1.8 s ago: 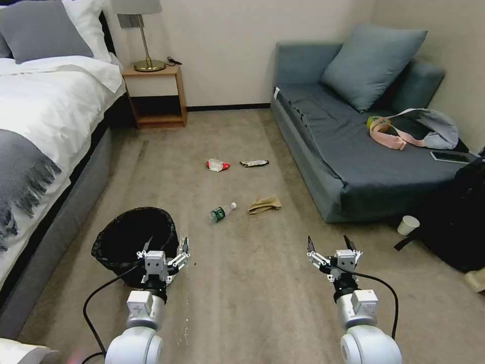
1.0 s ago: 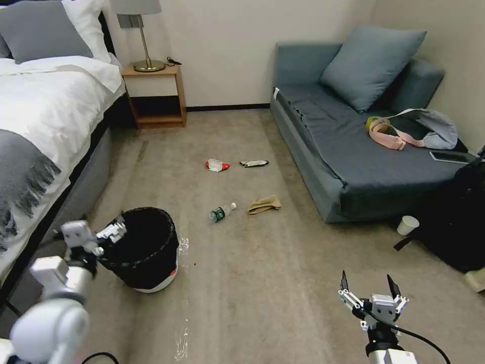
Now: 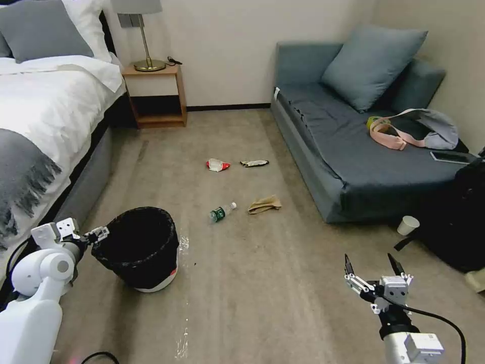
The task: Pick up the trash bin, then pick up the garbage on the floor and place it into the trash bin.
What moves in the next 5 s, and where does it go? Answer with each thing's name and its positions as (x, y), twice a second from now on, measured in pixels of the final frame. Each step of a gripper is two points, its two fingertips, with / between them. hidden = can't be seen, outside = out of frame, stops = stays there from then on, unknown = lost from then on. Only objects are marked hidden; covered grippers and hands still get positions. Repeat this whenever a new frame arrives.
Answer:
trash bin with black liner: (136, 249) (136, 249) (141, 249) (143, 248) (146, 246) (145, 244) (142, 241) (138, 237) (134, 233) (131, 230) (128, 230)
crumpled brown paper bag: (264, 205) (264, 205) (264, 205) (264, 205) (264, 205) (264, 205) (264, 205) (265, 211) (266, 219) (266, 233) (267, 249)
plastic bottle with green label: (222, 212) (222, 212) (222, 212) (222, 212) (222, 212) (222, 212) (222, 212) (221, 219) (220, 228) (218, 243) (216, 260)
yellow and white snack wrapper: (255, 163) (255, 163) (255, 163) (255, 163) (255, 163) (255, 163) (255, 163) (255, 167) (255, 173) (255, 181) (254, 190)
robot's left gripper: (70, 233)/(105, 221) (93, 245)/(115, 236) (110, 246)/(116, 244) (112, 246)/(113, 245) (115, 244)/(116, 243) (113, 243)/(113, 242) (108, 239)/(109, 239) (105, 234)/(106, 234) (101, 232)/(101, 232) (98, 231)/(98, 231) (90, 226)/(91, 226)
robot's right gripper: (389, 254)/(346, 255) (393, 258)/(349, 258) (390, 253)/(348, 255) (384, 246)/(343, 251) (381, 246)/(339, 252) (377, 245)/(335, 254) (373, 244)/(332, 253) (373, 245)/(333, 253) (372, 245)/(332, 254) (370, 244)/(331, 254) (361, 237)/(325, 250)

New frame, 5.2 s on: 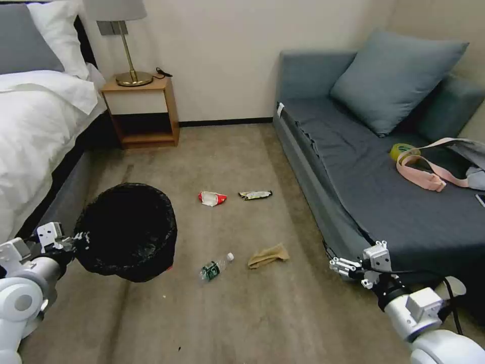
trash bin with black liner: (126, 232) (125, 235) (126, 234) (121, 237) (112, 238) (110, 241) (112, 242) (118, 245) (127, 250) (137, 251) (145, 249)
crumpled brown paper bag: (268, 256) (271, 278) (271, 281) (271, 281) (271, 281) (271, 281) (271, 282) (268, 273) (243, 229) (166, 172) (101, 221)
plastic bottle with green label: (215, 268) (213, 293) stops
yellow and white snack wrapper: (255, 195) (256, 207) (256, 209) (256, 209) (256, 209) (256, 209) (256, 209) (256, 209) (256, 209) (256, 209) hidden
robot's left gripper: (90, 231)/(91, 231) (90, 235)/(91, 235) (92, 234)/(92, 234) (87, 236)/(88, 235) (76, 238)/(77, 238) (72, 242)/(73, 241) (77, 242)/(77, 242) (81, 244)/(82, 244) (92, 249)/(93, 249) (103, 249)/(104, 248) (113, 244)/(114, 244)
robot's right gripper: (361, 231)/(325, 244) (358, 222)/(324, 235) (346, 218)/(316, 233) (279, 230)/(263, 251) (263, 265)/(256, 288) (278, 269)/(274, 292) (274, 273)/(270, 288) (274, 275)/(273, 278) (254, 223)/(254, 223) (164, 177)/(164, 177) (114, 225)/(114, 225)

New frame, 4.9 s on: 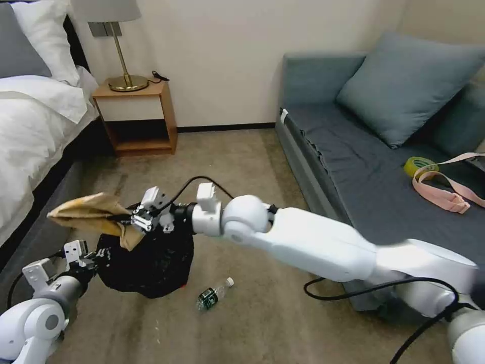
trash bin with black liner: (145, 249) (145, 249) (143, 249) (119, 251) (98, 249) (97, 249) (96, 249) (96, 250) (102, 251) (117, 252) (128, 253)
crumpled brown paper bag: (97, 218) (118, 233) (136, 252) (122, 266) (103, 265) (102, 265) (102, 266) (102, 267) (107, 268) (122, 268) (132, 268)
plastic bottle with green label: (213, 295) (213, 295) (213, 295) (213, 295) (213, 295) (213, 295) (213, 296) (212, 290) (190, 261) (136, 198) (116, 195)
robot's left gripper: (112, 245)/(113, 245) (114, 245)/(115, 245) (110, 246)/(111, 246) (76, 252)/(77, 252) (62, 251)/(62, 251) (58, 253)/(59, 253) (59, 255)/(60, 255) (58, 256)/(59, 256) (63, 255)/(64, 254) (80, 256)/(81, 256) (99, 254)/(99, 254)
robot's right gripper: (113, 220)/(113, 220) (129, 230)/(127, 236) (143, 222)/(132, 246) (198, 208)/(190, 235) (199, 262)/(200, 290) (213, 270)/(219, 295) (211, 278)/(217, 303) (214, 286)/(216, 297) (214, 255)/(214, 260) (171, 169)/(169, 173) (103, 220)/(99, 226)

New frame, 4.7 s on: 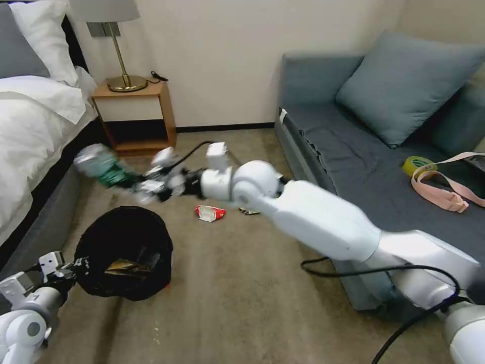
trash bin with black liner: (124, 253) (131, 253) (138, 253) (138, 254) (136, 253) (140, 249) (139, 249) (138, 249) (137, 249) (132, 248) (125, 246)
crumpled brown paper bag: (127, 268) (135, 267) (142, 266) (144, 266) (142, 265) (146, 261) (145, 261) (144, 262) (144, 262) (140, 261) (133, 259)
plastic bottle with green label: (114, 173) (117, 210) (121, 246) (148, 276) (145, 275) (148, 271) (147, 271) (147, 271) (147, 271) (143, 270) (136, 269)
yellow and white snack wrapper: (256, 209) (256, 209) (256, 209) (256, 209) (256, 209) (256, 209) (256, 209) (256, 209) (257, 210) (257, 217) (258, 229)
robot's left gripper: (90, 254)/(91, 254) (100, 254)/(101, 254) (105, 254)/(106, 253) (105, 255)/(105, 254) (104, 254)/(104, 254) (108, 248)/(109, 247) (109, 247)/(110, 247) (105, 249)/(105, 249) (104, 249)/(105, 249) (100, 247)/(101, 247) (91, 247)/(92, 247)
robot's right gripper: (125, 182)/(122, 187) (114, 240)/(111, 245) (135, 241)/(127, 259) (149, 217)/(135, 249) (254, 159)/(226, 176) (339, 177)/(303, 182) (362, 206)/(322, 209) (354, 211)/(315, 215) (350, 212)/(311, 218) (340, 211)/(303, 217) (327, 209)/(292, 216)

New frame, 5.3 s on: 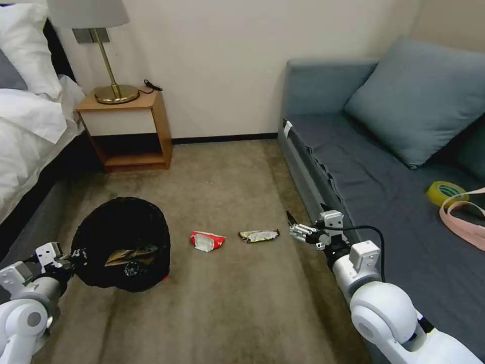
trash bin with black liner: (120, 244) (115, 243) (121, 242) (126, 242) (130, 241) (127, 241) (123, 243) (118, 244) (120, 246) (123, 244) (135, 244)
crumpled brown paper bag: (129, 258) (123, 257) (128, 256) (134, 254) (137, 252) (133, 252) (129, 254) (125, 255) (127, 256) (130, 255) (141, 254)
plastic bottle with green label: (133, 268) (128, 266) (133, 266) (138, 266) (142, 265) (138, 265) (134, 266) (130, 268) (133, 269) (135, 267) (145, 266)
yellow and white snack wrapper: (258, 236) (261, 251) (262, 263) (263, 275) (264, 284) (264, 284) (264, 284) (264, 284) (263, 285) (264, 280) (267, 259)
robot's left gripper: (86, 246)/(86, 246) (79, 246)/(80, 245) (75, 243)/(76, 242) (75, 244)/(75, 243) (96, 239)/(97, 239) (90, 240)/(91, 240) (89, 242)/(90, 242) (83, 244)/(84, 243) (86, 244)/(86, 244) (87, 244)/(87, 244) (100, 241)/(100, 241)
robot's right gripper: (322, 206)/(288, 213) (317, 206)/(284, 215) (316, 205)/(283, 214) (302, 203)/(274, 218) (259, 227)/(249, 250) (270, 256)/(266, 278) (263, 271)/(259, 295) (262, 272)/(257, 295) (262, 275)/(258, 296) (260, 283)/(258, 290) (267, 266)/(267, 266)

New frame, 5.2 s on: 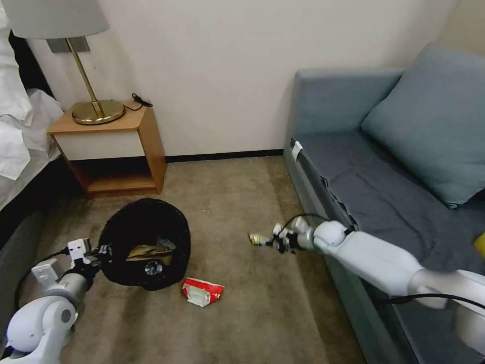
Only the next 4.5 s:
trash bin with black liner: (145, 244) (155, 249) (161, 251) (164, 252) (168, 252) (164, 252) (155, 250) (146, 249) (134, 251) (120, 249)
crumpled brown paper bag: (150, 254) (159, 259) (164, 260) (168, 260) (171, 261) (167, 260) (159, 259) (151, 259) (142, 263) (129, 262)
plastic bottle with green label: (154, 266) (162, 271) (167, 274) (171, 274) (174, 275) (171, 275) (162, 272) (145, 263) (132, 264) (120, 263)
yellow and white snack wrapper: (268, 241) (256, 190) (198, 163) (178, 195) (158, 227) (145, 242) (142, 248) (156, 263) (148, 266) (136, 264)
robot's left gripper: (112, 240)/(113, 240) (123, 243)/(124, 243) (129, 245)/(129, 245) (137, 244)/(138, 244) (135, 245)/(136, 245) (134, 244)/(134, 244) (121, 246)/(121, 246) (116, 245)/(116, 245) (99, 248)/(99, 248) (84, 248)/(85, 248)
robot's right gripper: (267, 244)/(267, 244) (250, 188)/(250, 188) (191, 171)/(191, 171) (158, 217)/(158, 217) (155, 239)/(155, 239) (148, 245)/(145, 249) (145, 238)/(131, 261) (156, 226)/(138, 257) (186, 207)/(170, 234) (208, 245)/(198, 271)

